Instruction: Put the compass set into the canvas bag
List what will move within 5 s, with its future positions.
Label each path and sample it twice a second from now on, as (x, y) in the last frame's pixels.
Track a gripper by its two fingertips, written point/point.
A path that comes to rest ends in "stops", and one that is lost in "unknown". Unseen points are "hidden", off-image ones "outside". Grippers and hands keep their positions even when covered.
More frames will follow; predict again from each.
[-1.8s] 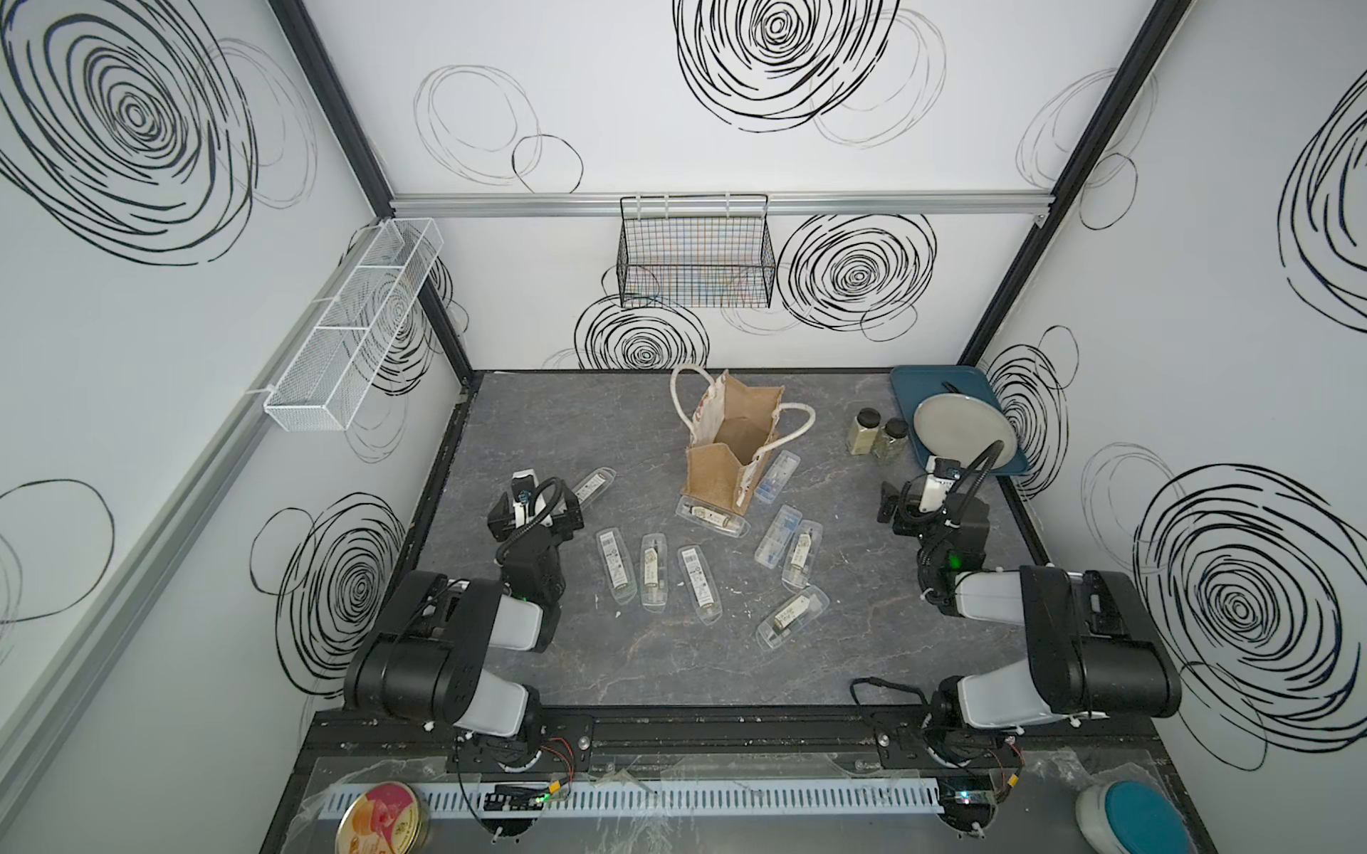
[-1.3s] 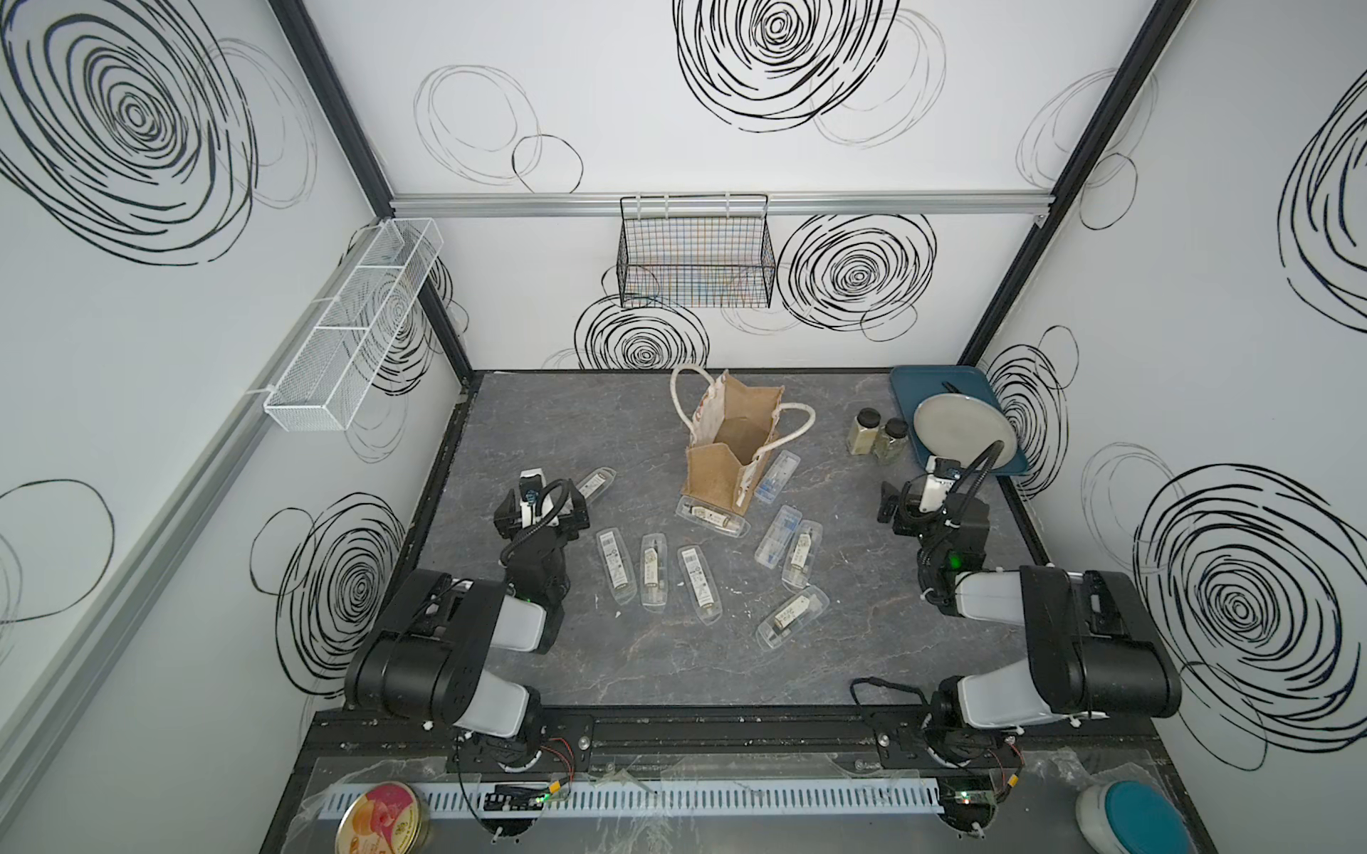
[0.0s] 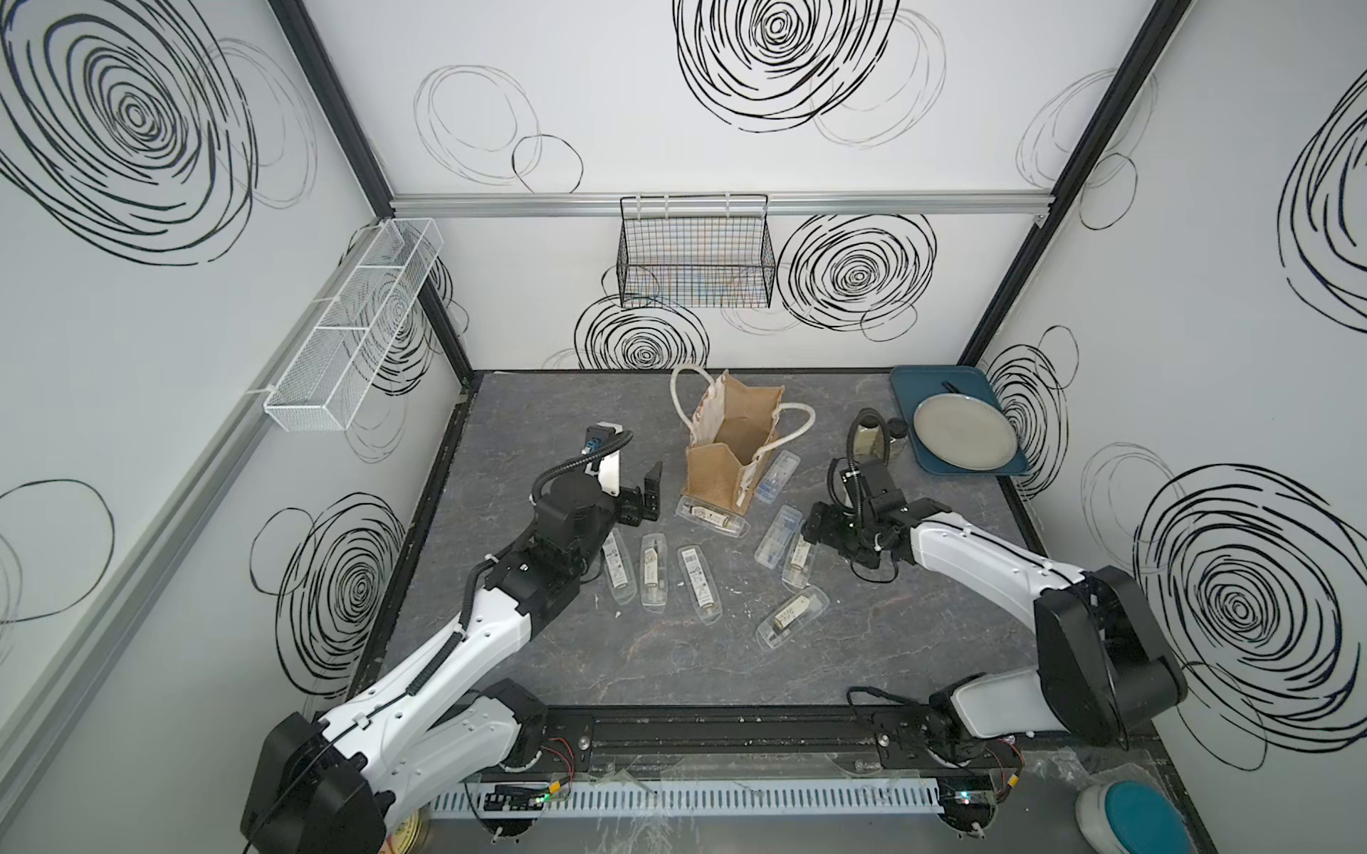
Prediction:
clear compass case with white label: (801, 553) (801, 553) (805, 555) (811, 558) (816, 562) (837, 554) (859, 547) (814, 443) (755, 412) hidden (718, 455)
left gripper: (611, 461)/(658, 463) (614, 465)/(661, 467) (610, 466)/(657, 468) (604, 467)/(651, 468) (598, 468)/(645, 468) (596, 469)/(643, 469) (594, 470)/(641, 470) (596, 470)/(643, 469) (588, 474)/(635, 473) stops
right gripper: (803, 534)/(822, 508) (791, 539)/(817, 533) (792, 542)/(820, 542) (798, 544)/(826, 546) (803, 547)/(831, 551) (826, 537)/(852, 542) (848, 527)/(874, 534) (805, 423)/(831, 429) (747, 394)/(771, 400) (716, 420)/(741, 427) (700, 437)/(731, 440)

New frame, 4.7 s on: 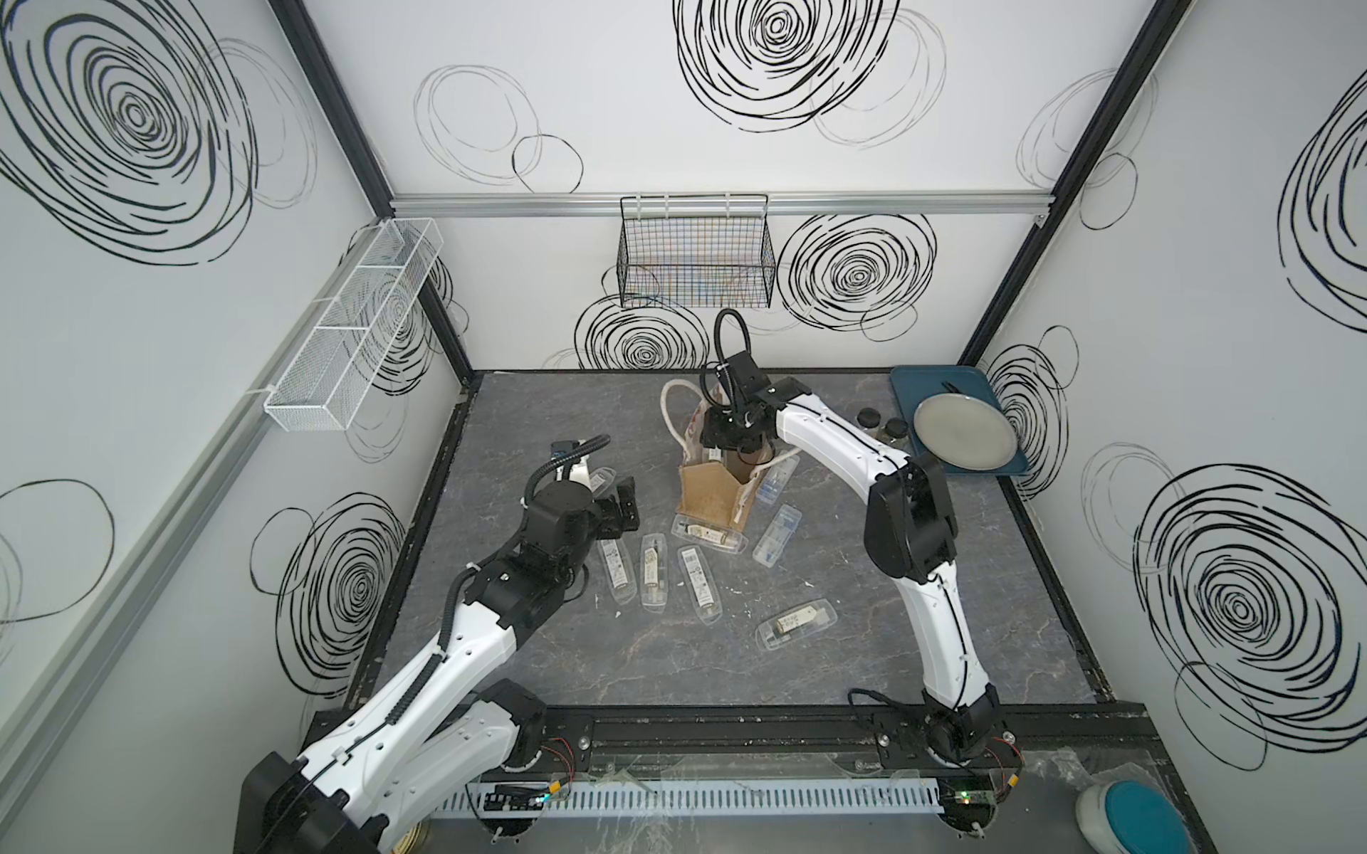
right gripper: (705, 438)/(731, 444) (696, 436)/(731, 436) (743, 395)/(760, 369) (807, 481)/(825, 457) (780, 511)/(804, 497) (764, 522)/(798, 525) (760, 523)/(798, 532) (760, 522)/(798, 532) (760, 521)/(797, 532) (764, 526)/(797, 533) (776, 533)/(808, 534)

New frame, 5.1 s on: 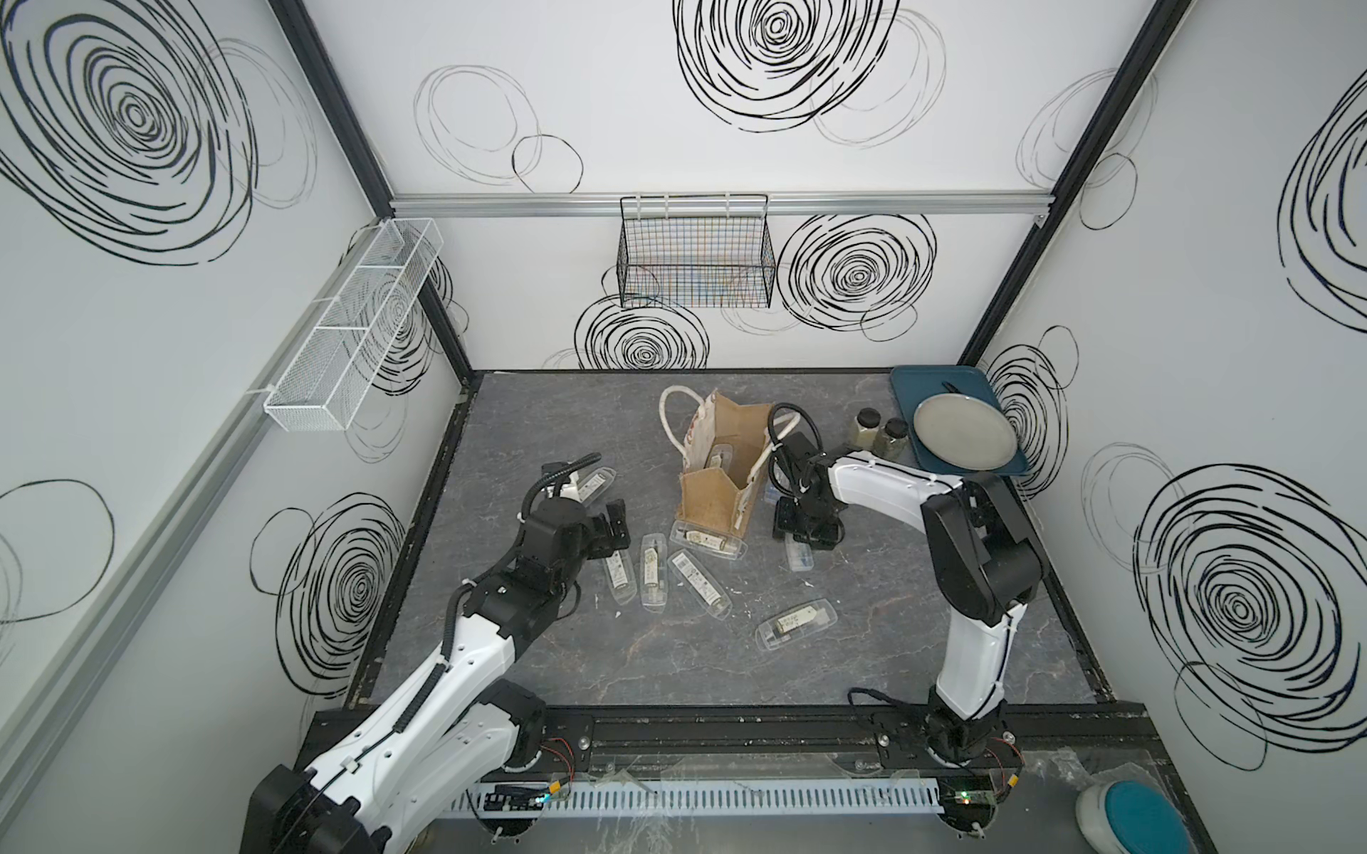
clear bluish compass case: (795, 540) (798, 540) (820, 542) (856, 510) (832, 436) (779, 420) (731, 444) (733, 461) stops
right gripper: (777, 534)/(810, 534) (781, 536)/(813, 537) (804, 539)/(836, 541) (841, 510)/(873, 514) (817, 440)/(848, 444) (764, 422)/(794, 426) (715, 442)/(745, 446) (711, 457)/(750, 463) (718, 421)/(752, 423) (812, 448)/(838, 439) (839, 490)/(862, 477)

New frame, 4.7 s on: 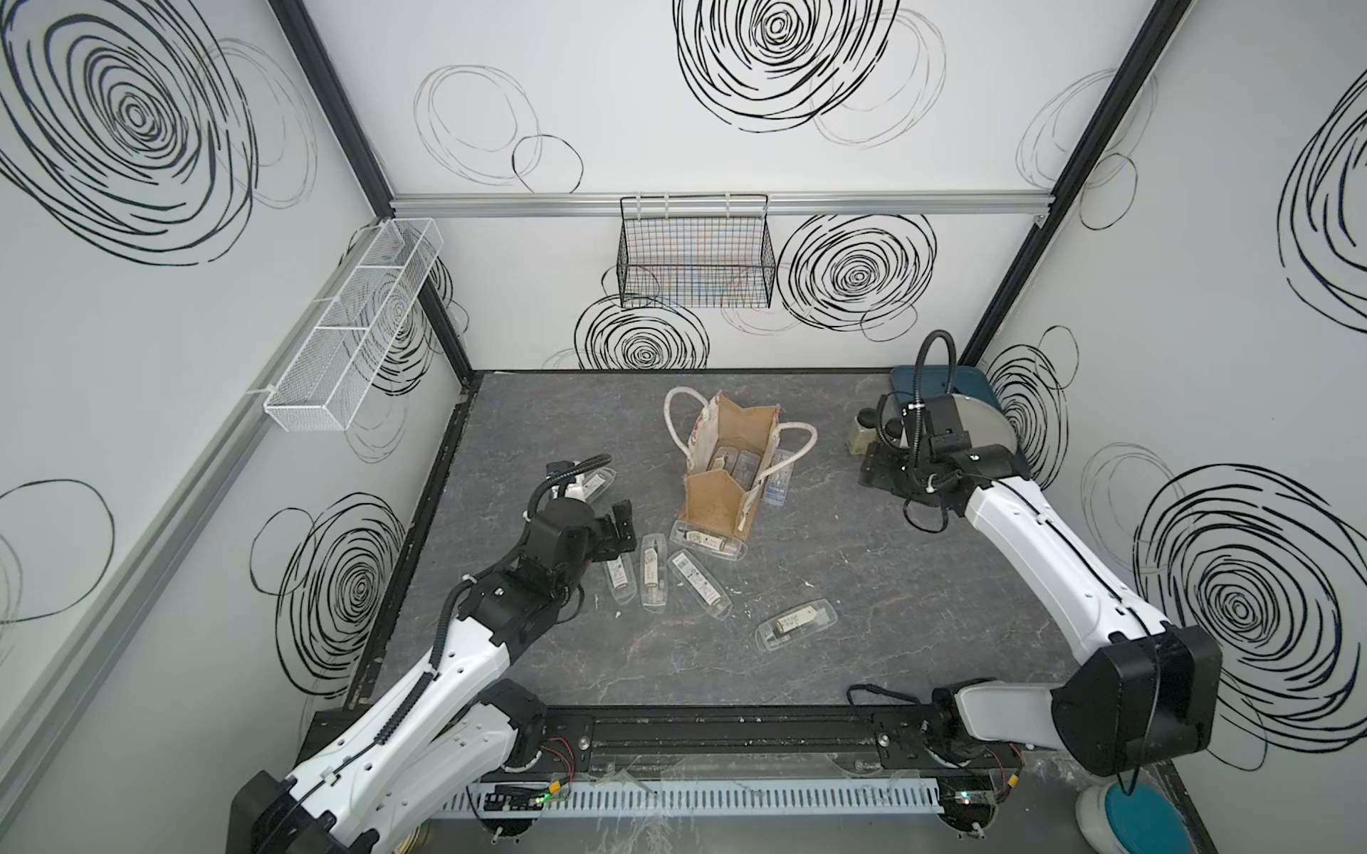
clear bluish compass case: (780, 478) (780, 478) (780, 478) (780, 478) (780, 478) (783, 482) (789, 488) (794, 491) (795, 491) (797, 493) (810, 515)
right gripper: (863, 476)/(886, 463) (822, 500)/(846, 487) (784, 476)/(812, 472) (778, 467)/(807, 468) (771, 459)/(801, 465) (773, 466)/(801, 473) (777, 473)/(804, 479) (776, 476)/(807, 482) (777, 478)/(807, 485) (784, 485)/(812, 489) (797, 506)/(824, 510)

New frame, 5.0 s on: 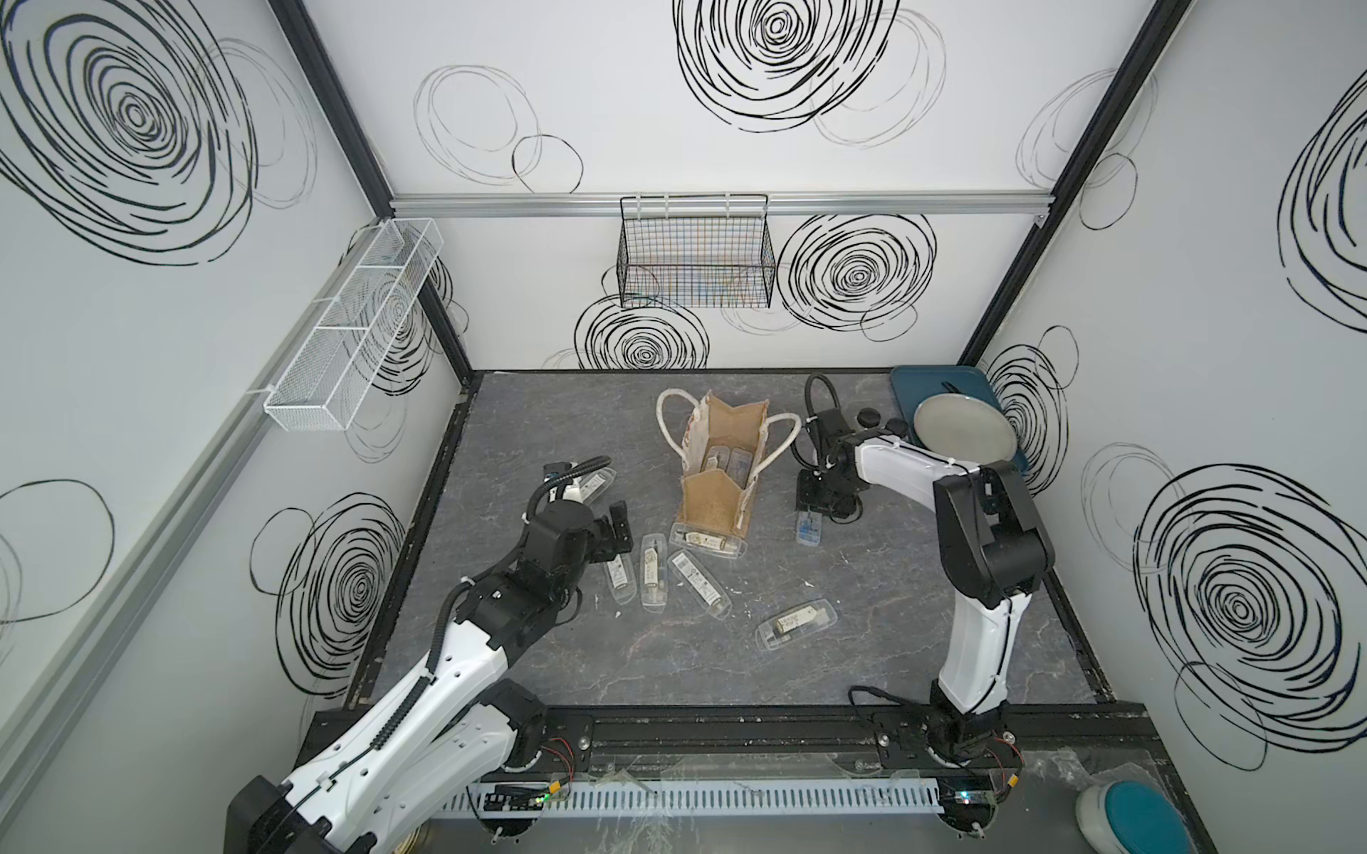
clear bluish compass case: (810, 515) (826, 532) (839, 547) (839, 547) (840, 547) (850, 515) (842, 449) (782, 400) (729, 418) (731, 450) (731, 461)
right gripper: (797, 506)/(824, 510) (825, 512)/(853, 513) (843, 521)/(872, 520) (824, 536)/(862, 540) (822, 540)/(859, 545) (836, 511)/(866, 516) (829, 449)/(859, 453) (768, 399)/(797, 403) (715, 417)/(744, 419) (712, 450)/(748, 453) (727, 432)/(764, 432)

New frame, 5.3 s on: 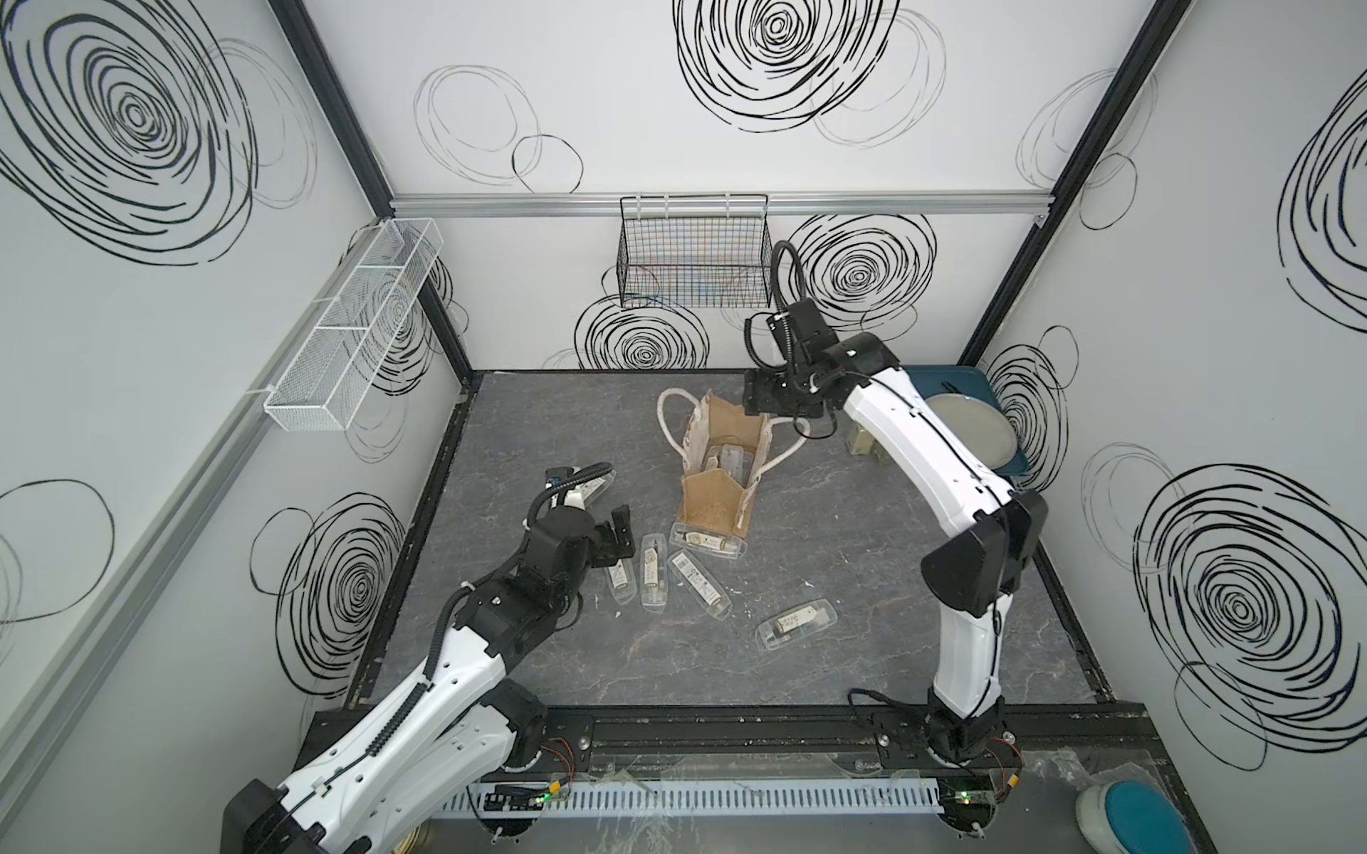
clear compass case with white label: (617, 564) (617, 564) (617, 564) (617, 564) (618, 564) (619, 566) (616, 559) (621, 537) (668, 460) (726, 436) (737, 444)
left gripper: (581, 506)/(628, 504) (581, 526)/(623, 524) (588, 541)/(625, 540) (598, 556)/(639, 557) (601, 560)/(640, 563) (606, 555)/(635, 558) (603, 547)/(631, 549) (609, 521)/(637, 524) (657, 443)/(685, 448) (716, 423)/(743, 429) (728, 431)/(754, 438)
right gripper: (745, 408)/(777, 406) (809, 484)/(829, 464) (828, 517)/(843, 489) (824, 518)/(839, 490) (824, 521)/(839, 494) (824, 513)/(839, 485) (827, 507)/(842, 478) stops

